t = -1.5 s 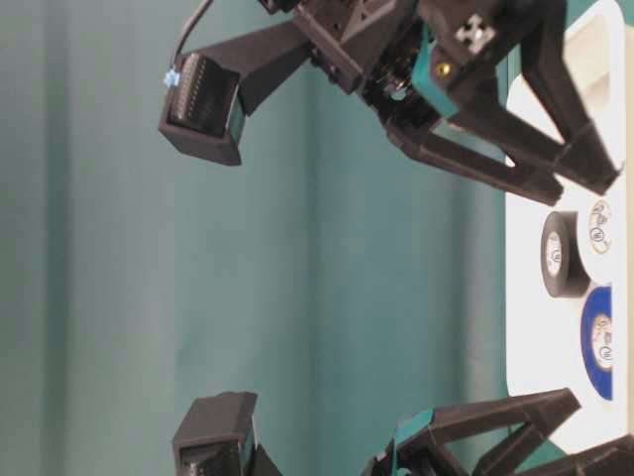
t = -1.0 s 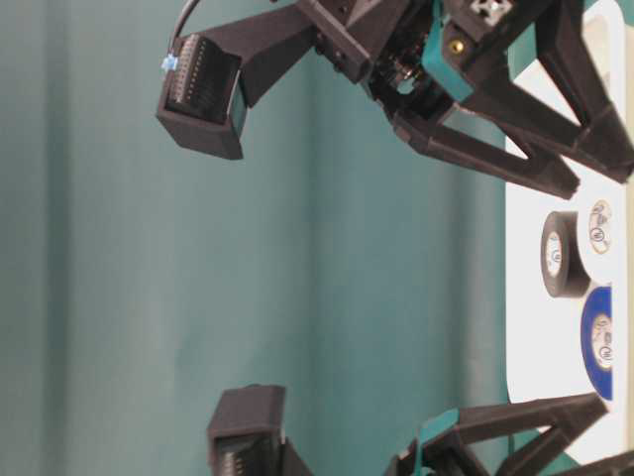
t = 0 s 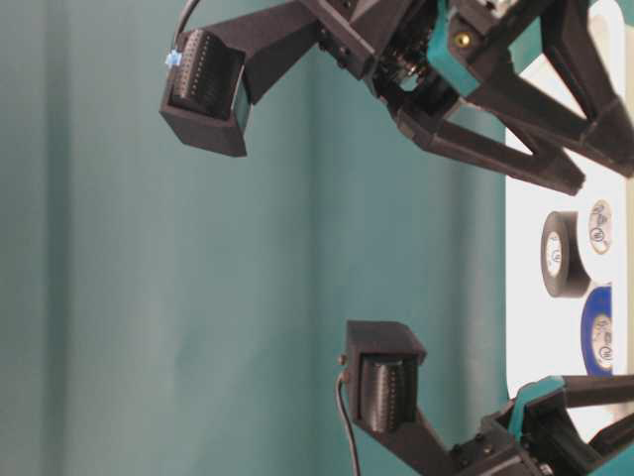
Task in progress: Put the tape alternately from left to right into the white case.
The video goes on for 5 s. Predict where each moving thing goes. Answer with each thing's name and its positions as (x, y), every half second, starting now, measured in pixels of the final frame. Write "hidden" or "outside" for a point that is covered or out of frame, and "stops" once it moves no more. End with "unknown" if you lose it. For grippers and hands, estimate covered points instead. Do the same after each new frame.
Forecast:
red tape roll: hidden hidden hidden (626, 376) (532, 320) (505, 258) (502, 233) (499, 209) (548, 129) (567, 147) (567, 147)
robot's left gripper: outside outside outside (580, 374) (489, 325) (462, 264) (458, 233) (449, 211) (458, 213) (460, 231) (464, 235)

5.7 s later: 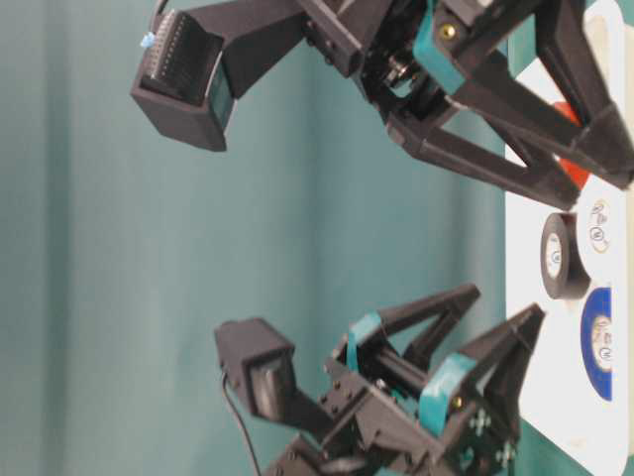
robot's left gripper: (478, 317) (501, 374) (528, 442) outside outside outside outside outside outside stops
robot's right gripper: (559, 169) (559, 169) (560, 169) (560, 169) (583, 154) outside outside outside outside outside outside

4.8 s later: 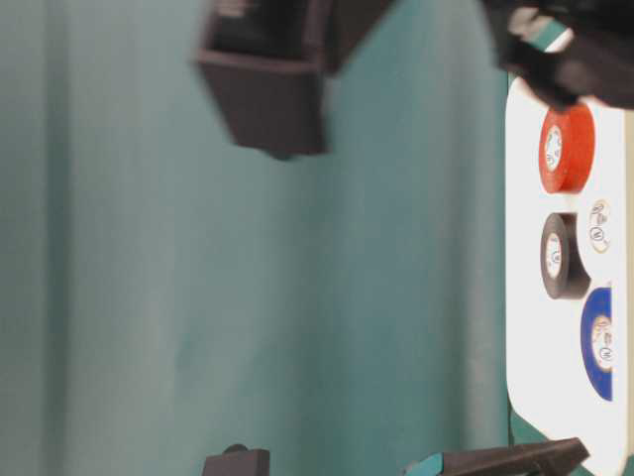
teal tape roll: hidden hidden (589, 152) (548, 134) (549, 117) (564, 117) (583, 117) (601, 118) stops
robot's right gripper: outside outside (514, 153) (488, 128) (505, 110) (518, 109) (518, 110) (517, 111) (515, 117) (504, 130) (547, 116)

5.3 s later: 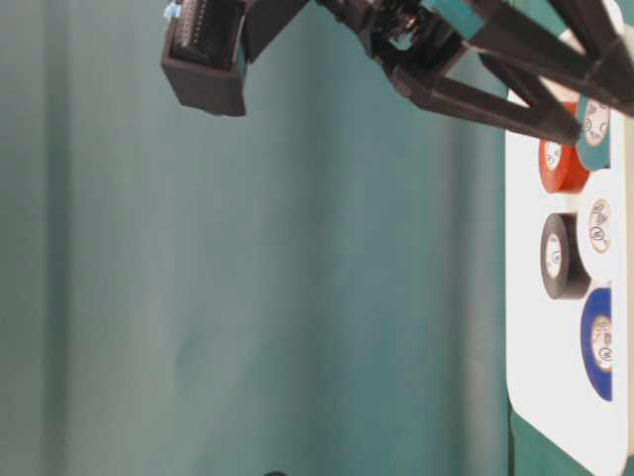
robot's left gripper: outside outside outside outside outside outside outside outside outside outside (494, 458)
robot's right gripper: (569, 105) (586, 106) (593, 104) (596, 104) (596, 104) (596, 104) (596, 104) (596, 104) (590, 110) stops

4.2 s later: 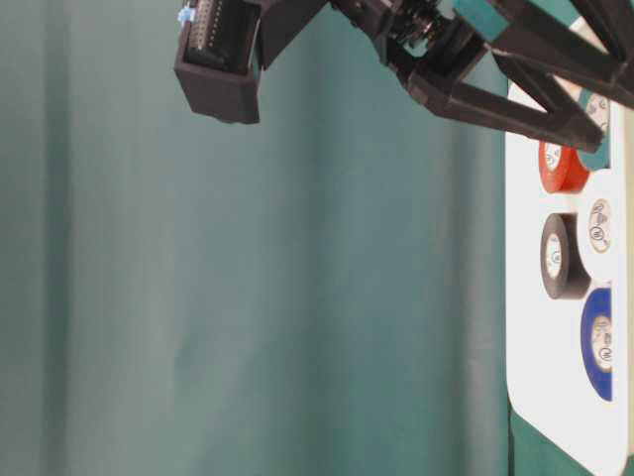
yellow tape roll: hidden hidden (530, 425) (524, 372) (530, 352) (542, 350) (554, 349) (567, 347) stops
robot's left gripper: outside outside (488, 424) (483, 372) (489, 353) (499, 351) (490, 351) (494, 395) (539, 446) (570, 449) (584, 461)

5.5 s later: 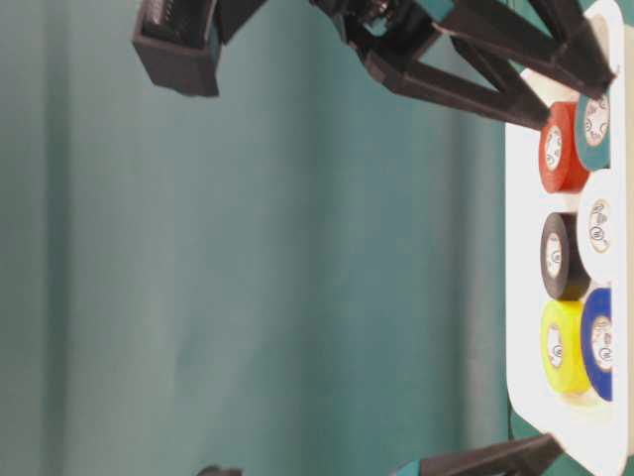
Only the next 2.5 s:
robot's right gripper: (534, 88) (490, 31) outside outside outside outside

